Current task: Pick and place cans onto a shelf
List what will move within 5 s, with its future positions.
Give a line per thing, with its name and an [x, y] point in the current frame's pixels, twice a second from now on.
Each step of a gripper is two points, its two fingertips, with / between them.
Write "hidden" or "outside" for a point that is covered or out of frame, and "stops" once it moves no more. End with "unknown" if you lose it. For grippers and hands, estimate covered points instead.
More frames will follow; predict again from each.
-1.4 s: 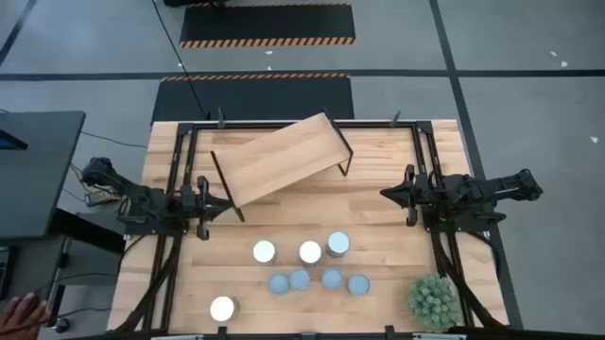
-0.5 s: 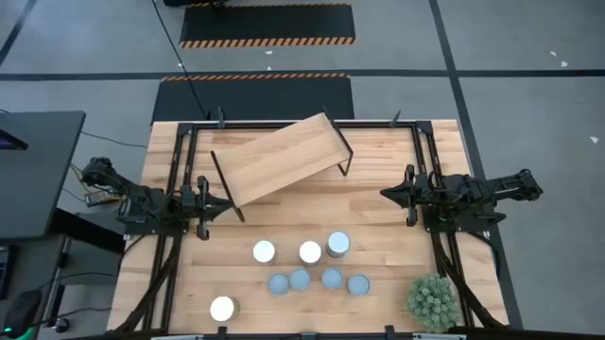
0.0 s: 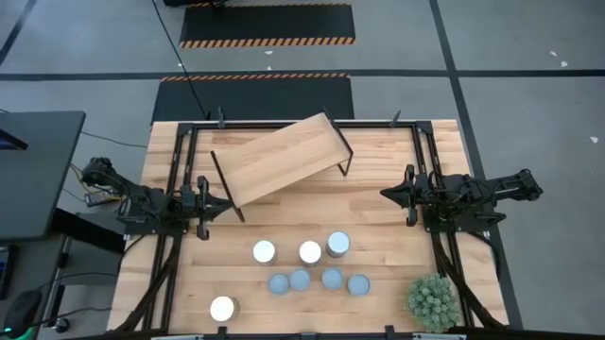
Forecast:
robot's left gripper: [232, 202]/[232, 205] [232, 202]/[232, 205] [225, 192]/[224, 193] [213, 173]/[211, 173] [209, 165]/[208, 165] [210, 158]/[210, 164] [224, 166]/[226, 179] [231, 174]/[233, 185] [233, 179]/[233, 191] [234, 185]/[233, 197] [234, 186]/[233, 198]
robot's right gripper: [380, 192]/[380, 191] [380, 192]/[380, 191] [380, 189]/[380, 189] [402, 159]/[402, 158] [406, 151]/[405, 151] [380, 159]/[380, 159] [352, 186]/[353, 182] [336, 210]/[340, 197] [332, 234]/[339, 218] [338, 249]/[347, 235] [342, 233]/[351, 222]

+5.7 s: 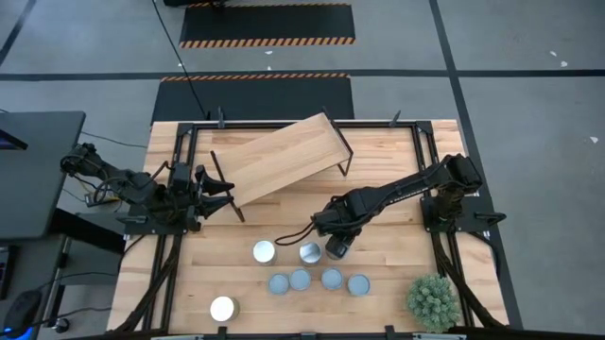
blue-labelled tin can: [337, 246] [338, 248] [338, 242] [338, 236] [337, 230] hidden hidden hidden hidden hidden hidden
robot's right gripper: [345, 238]/[347, 234] [344, 228]/[344, 228] [344, 220]/[344, 220] [338, 217]/[337, 215] [337, 222]/[332, 211] [352, 231]/[333, 216] [354, 232]/[333, 217] [350, 230]/[330, 216] [345, 230]/[325, 215] stops

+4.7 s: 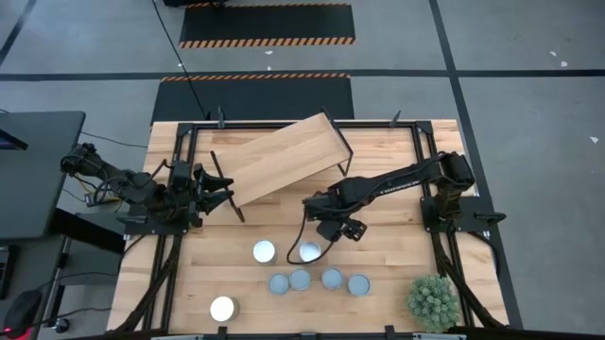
blue-labelled tin can: hidden hidden [326, 212] [324, 181] [321, 152] [321, 146] [323, 145] [322, 139] stops
robot's left gripper: [234, 181]/[233, 192] [233, 181]/[233, 192] [234, 181]/[233, 192] [232, 173]/[232, 183] [229, 160]/[231, 168] [230, 161]/[232, 169] [230, 161]/[232, 169] [231, 163]/[232, 172] stops
robot's right gripper: [342, 232]/[322, 216] [343, 230]/[328, 217] [339, 218]/[326, 203] [332, 187]/[323, 168] [330, 160]/[323, 140] [329, 155]/[322, 136] [328, 154]/[319, 131] [326, 145]/[318, 121] [320, 145]/[313, 120] [330, 139]/[336, 114] [332, 144]/[342, 124]

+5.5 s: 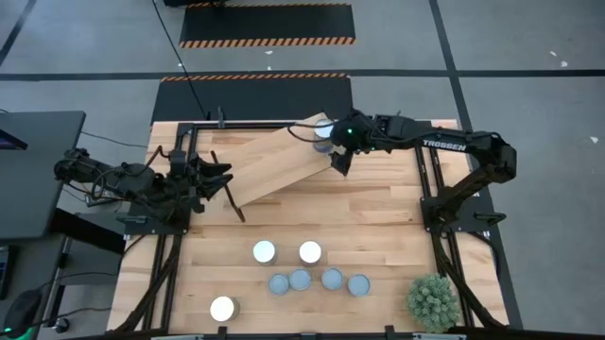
blue-labelled tin can: [323, 137] [323, 133] [322, 132] [321, 131] [320, 129] [320, 126] [320, 124] [319, 121] stops
robot's right gripper: [330, 154]/[339, 135] [332, 139]/[343, 122] [328, 147]/[340, 131] [325, 149]/[331, 139] [318, 157]/[324, 149] [317, 146]/[323, 138] [320, 146]/[327, 139] [321, 135]/[328, 128] [317, 133]/[325, 127] [317, 132]/[325, 126] [317, 155]/[322, 148]

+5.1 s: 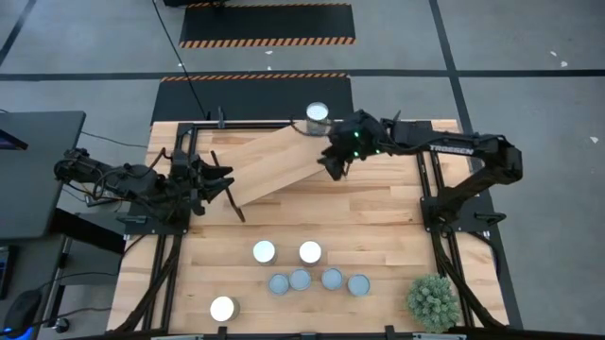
silver-topped tin can: [310, 253] [310, 253] hidden hidden hidden hidden hidden hidden hidden hidden [297, 166]
robot's left gripper: [233, 169]/[234, 179] [236, 173]/[237, 183] [236, 173]/[237, 183] [237, 176]/[238, 187] [238, 182]/[239, 193] [238, 182]/[239, 194] [238, 182]/[239, 194] [238, 182]/[239, 193] [238, 182]/[239, 194] [237, 176]/[239, 187] [235, 170]/[238, 180]
robot's right gripper: [317, 162]/[321, 155] [314, 212]/[316, 202] [308, 240]/[308, 228] [304, 266]/[305, 243] [299, 262]/[301, 236] [301, 266]/[305, 240] [304, 264]/[308, 239] [304, 260]/[309, 238] [306, 247]/[303, 227] [303, 211]/[296, 191] [302, 181]/[294, 162]

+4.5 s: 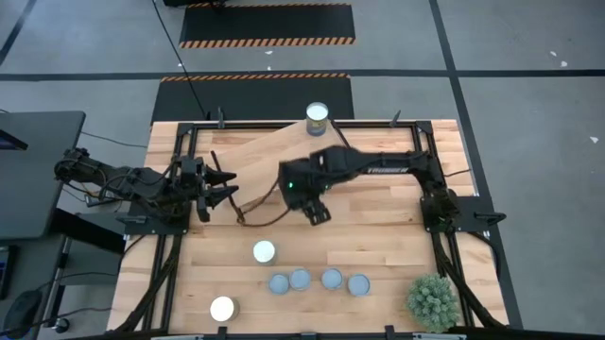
silver-topped tin can: hidden [297, 166] [298, 153] [297, 147] [297, 140] [297, 134] [297, 132] stops
robot's left gripper: [237, 176]/[239, 187] [235, 170]/[238, 180] [232, 163]/[236, 173] [231, 162]/[236, 172] [231, 162]/[236, 172] [232, 163]/[236, 173] [232, 163]/[236, 173] [232, 163]/[236, 173] [232, 164]/[237, 175] [246, 192]/[246, 204] [255, 237]/[254, 251]
robot's right gripper: [303, 211]/[296, 191] [302, 181]/[294, 162] [300, 162]/[293, 143] [298, 159]/[290, 138] [295, 147]/[288, 123] [293, 141]/[288, 116] [307, 135]/[303, 111] [307, 131]/[304, 106] [310, 132]/[307, 107] [296, 179]/[296, 153] [323, 206]/[327, 179]

